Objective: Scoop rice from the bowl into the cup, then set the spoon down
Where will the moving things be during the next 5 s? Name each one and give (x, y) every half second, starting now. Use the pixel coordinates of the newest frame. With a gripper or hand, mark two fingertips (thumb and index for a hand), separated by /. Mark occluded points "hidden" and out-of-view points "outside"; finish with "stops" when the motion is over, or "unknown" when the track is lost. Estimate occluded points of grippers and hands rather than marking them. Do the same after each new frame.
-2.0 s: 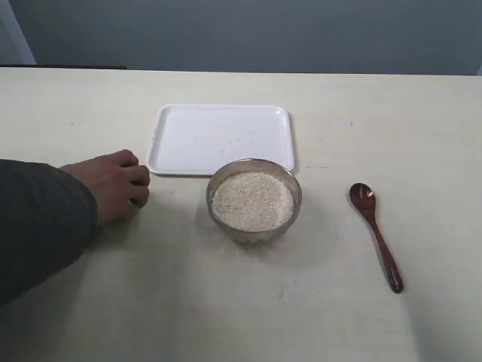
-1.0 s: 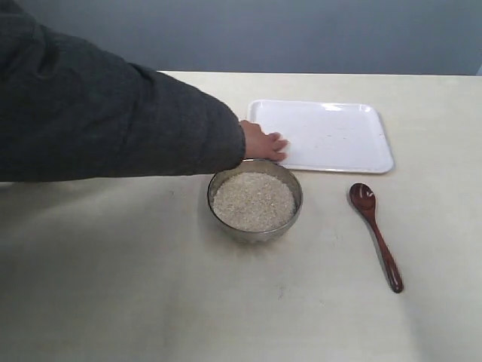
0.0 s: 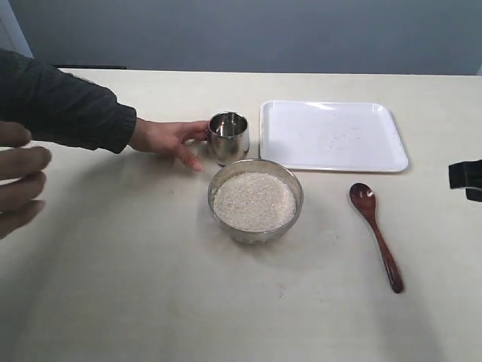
dark red wooden spoon: (376, 231) (376, 231) (376, 231) (376, 231) (376, 231) (383, 229) (395, 225) (392, 200) hidden hidden hidden
black robot gripper: (469, 198)/(480, 200) (417, 207)/(441, 205) (386, 223)/(417, 224) (387, 249)/(421, 244) (382, 262)/(416, 256) (389, 264)/(418, 258) (407, 261)/(425, 256) (415, 236)/(424, 230) (379, 221)/(386, 214) (343, 205)/(347, 197) (307, 190)/(309, 181)
human hand on the left: (200, 168)/(212, 123) (217, 164)/(215, 121) (209, 169)/(222, 122) outside outside outside outside outside outside outside outside

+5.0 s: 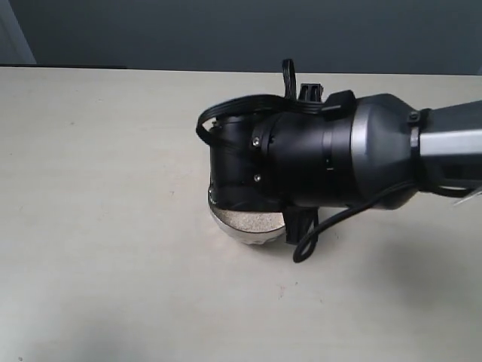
dark red wooden spoon: hidden hidden hidden hidden hidden hidden hidden hidden hidden (303, 192) (297, 154)
black robot gripper: (307, 190)/(309, 181) (315, 211)/(318, 203) (318, 201)/(322, 193) (310, 197)/(313, 189) (306, 203)/(309, 195) (303, 209)/(305, 201) (298, 212)/(300, 204) (294, 205)/(295, 197) (308, 201)/(310, 193) (328, 197)/(330, 188) (327, 164)/(329, 156)

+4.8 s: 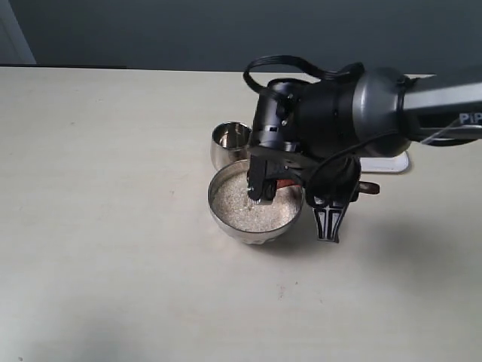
dark red wooden spoon: (307, 186) (282, 107) (276, 148) (280, 118) (275, 114) (271, 108) (279, 114) (273, 116) (274, 116) (270, 121) hidden
black robot gripper: (335, 192)/(337, 183) (315, 122)/(318, 114) (304, 158)/(307, 150) (310, 132)/(313, 124) (302, 127)/(305, 119) (297, 120)/(300, 113) (305, 123)/(307, 115) (299, 124)/(301, 117) (298, 125)/(301, 117) (293, 129)/(295, 122) (295, 135)/(297, 128)

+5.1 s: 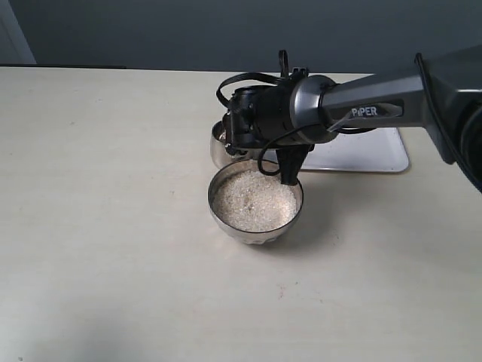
black robot gripper: (296, 137)/(298, 129) (290, 131)/(292, 124) (288, 131)/(291, 124) (284, 130)/(286, 122) (288, 133)/(290, 125) (288, 131)/(290, 124) (288, 133)/(291, 125) (285, 128)/(287, 121) (288, 126)/(291, 118) (292, 123)/(294, 116) (286, 123)/(289, 115)

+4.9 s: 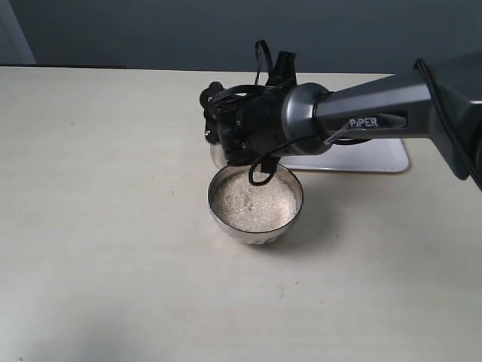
dark red wooden spoon: (261, 110) (267, 107) (294, 106) (322, 105) (349, 103) (339, 119) (331, 132) stops
black robot gripper: (285, 123)/(288, 115) (291, 121)/(294, 114) (319, 122)/(322, 115) (346, 123)/(350, 117) (373, 124)/(378, 118) (362, 139)/(367, 133) (356, 147)/(363, 142) (372, 130)/(383, 133) (388, 114)/(404, 123) outside outside

